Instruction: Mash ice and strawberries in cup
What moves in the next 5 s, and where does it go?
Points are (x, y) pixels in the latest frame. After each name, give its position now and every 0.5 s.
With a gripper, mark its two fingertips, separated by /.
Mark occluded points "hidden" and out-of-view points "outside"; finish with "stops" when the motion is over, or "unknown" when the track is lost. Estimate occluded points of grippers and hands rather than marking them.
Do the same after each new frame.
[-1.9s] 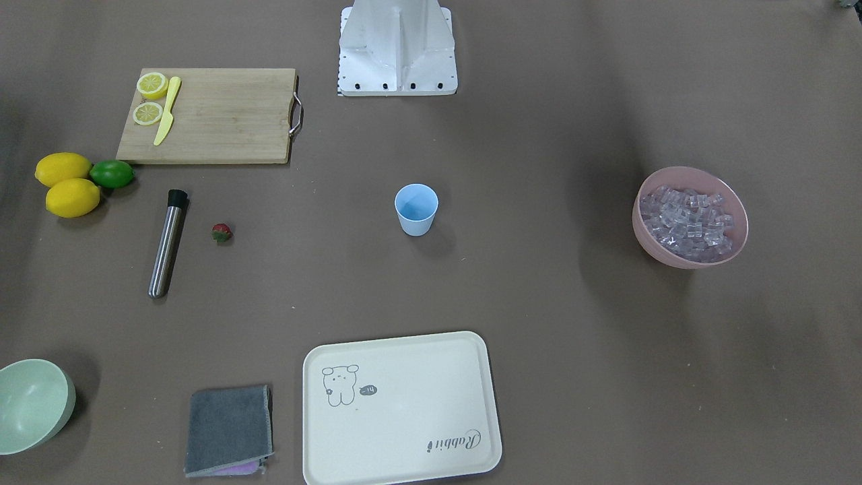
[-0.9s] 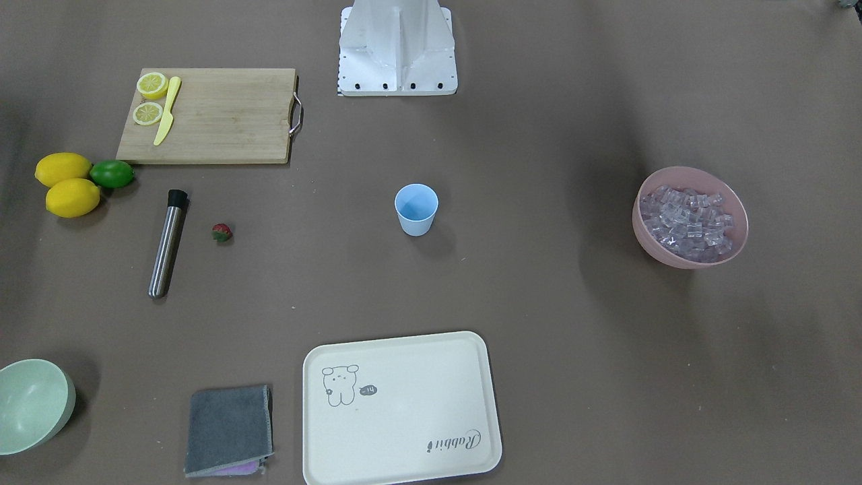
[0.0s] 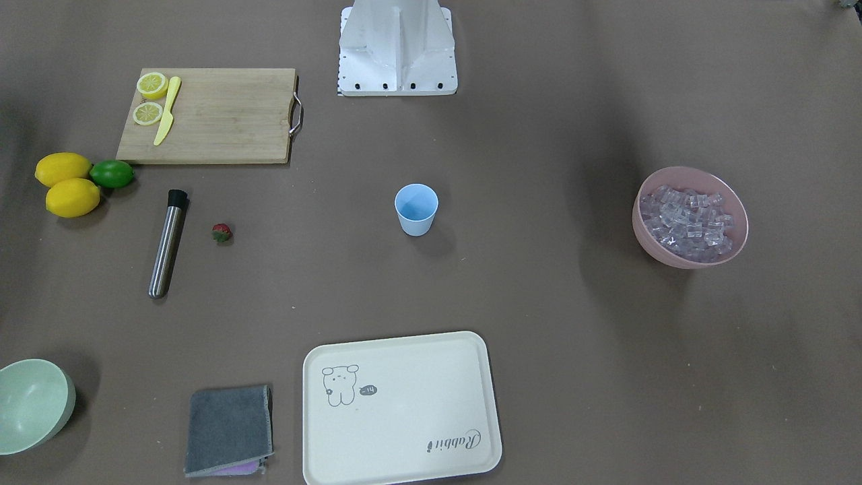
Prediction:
robot's left gripper: outside outside outside/(819, 188) (800, 194)/(753, 188) (774, 188)/(733, 195) (762, 188)/(730, 208) (730, 188)/(703, 214) (716, 191)/(692, 218) (715, 186)/(693, 213) stops

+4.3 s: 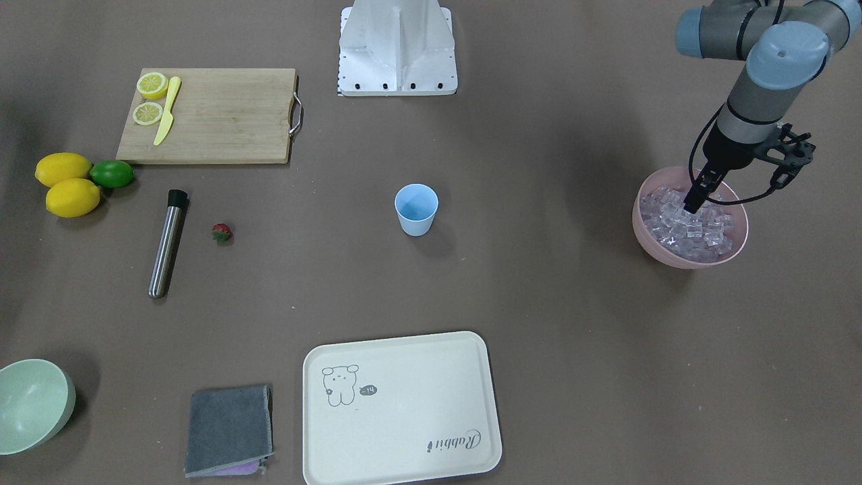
clear ice cube: (692, 212) (692, 212) (692, 212) (692, 211) (695, 211) (696, 208) (695, 204) (683, 201) (638, 202) (562, 206) (481, 210)
robot's left gripper: (711, 185)/(691, 210) (712, 184)/(692, 208) (709, 185)/(690, 209) (708, 188)/(690, 210) (710, 190)/(695, 209) (707, 195)/(697, 206) (708, 195)/(699, 206) (701, 188)/(692, 198) (648, 195)/(636, 205) (553, 191)/(538, 199) (469, 201)/(453, 206)

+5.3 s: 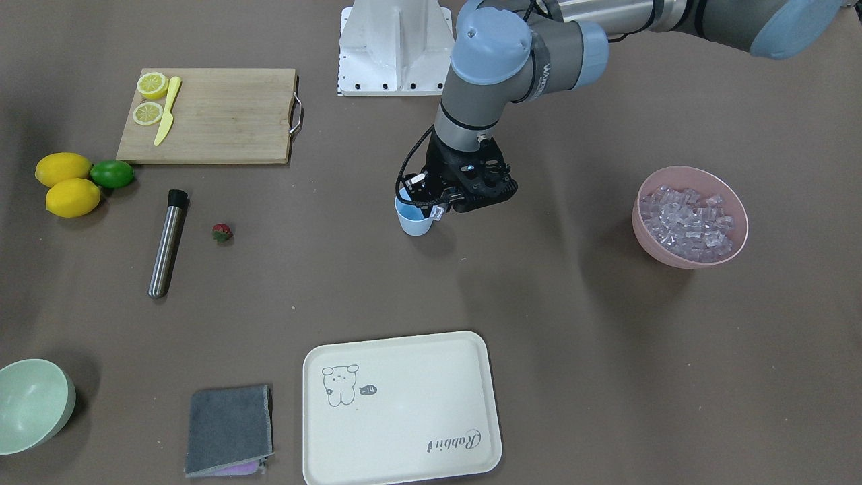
clear ice cube: (436, 213) (426, 214) (418, 214) hidden hidden hidden hidden hidden hidden hidden hidden
robot's left gripper: (446, 211)/(429, 215) (432, 203)/(416, 207) (432, 197)/(409, 202) (468, 196)/(426, 203) (572, 204)/(525, 201) (645, 198)/(598, 185) (691, 196)/(643, 175) (706, 208)/(661, 187) (698, 211)/(663, 196) (696, 214)/(662, 200) (687, 212)/(660, 201)

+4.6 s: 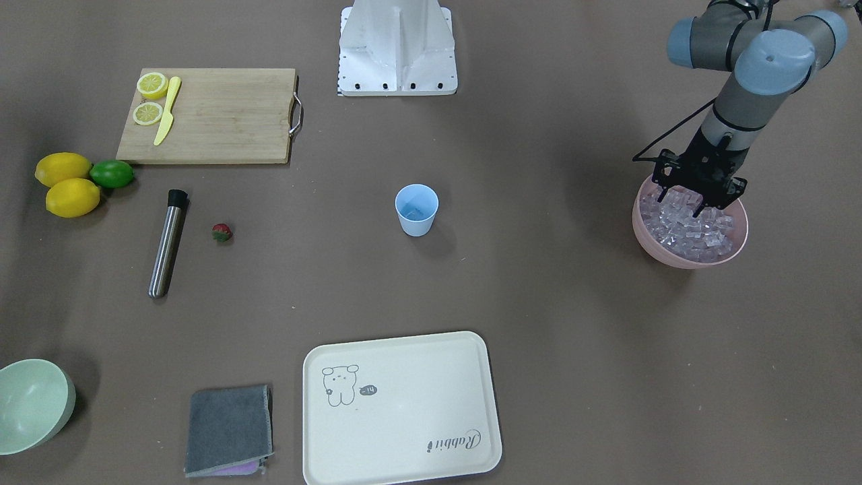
clear ice cube: (671, 207) (671, 207) (671, 206) (671, 204) (658, 199) (583, 196) (508, 192) (445, 190) (424, 192) (417, 210) (416, 214)
robot's left gripper: (694, 214)/(662, 200) (686, 212)/(660, 201) (684, 212)/(662, 203) (678, 207)/(666, 202) (681, 200)/(669, 195) (630, 213)/(617, 208) (524, 198)/(511, 194) (450, 188)/(437, 186) (431, 191)/(418, 189) (439, 194)/(409, 188) (469, 194)/(418, 183)
robot's right gripper: outside outside outside outside outside outside outside (1, 232)/outside stops

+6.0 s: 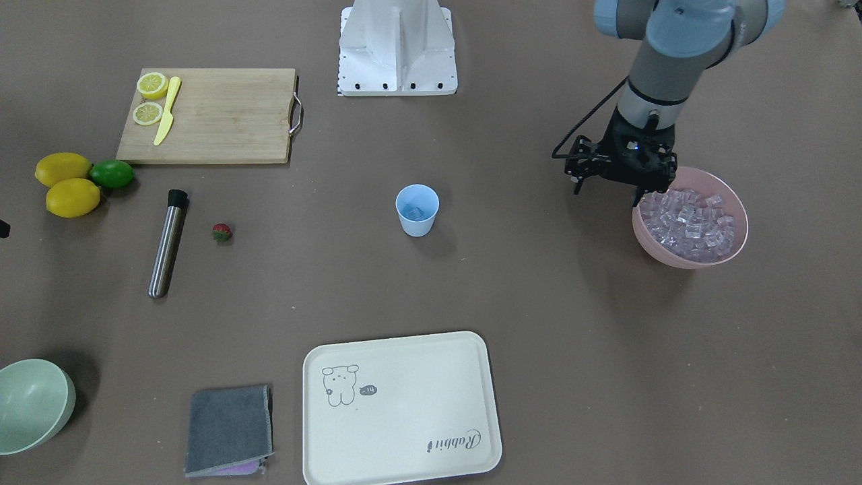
robot's left gripper: (630, 204)/(578, 193) (684, 197)/(632, 187) (704, 195)/(654, 187) (707, 200)/(658, 194) (705, 202)/(657, 198) (704, 203)/(657, 199) (696, 204)/(652, 200) (693, 206)/(654, 202) (675, 205)/(663, 204) (662, 196)/(661, 196) (677, 195)/(674, 194)

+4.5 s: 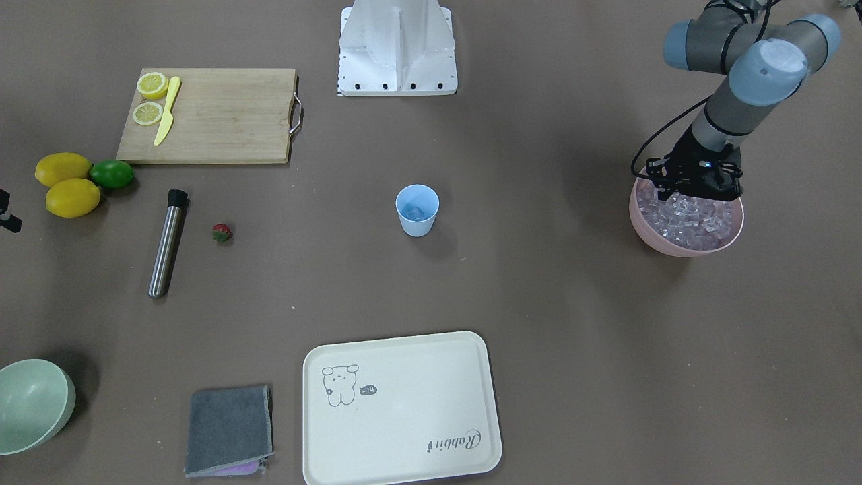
robot's left gripper: (662, 197)/(662, 197) (675, 195)/(673, 194) (702, 207)/(663, 195) (689, 209)/(648, 196) (682, 207)/(650, 197) (680, 208)/(650, 198) (679, 208)/(651, 200) stops

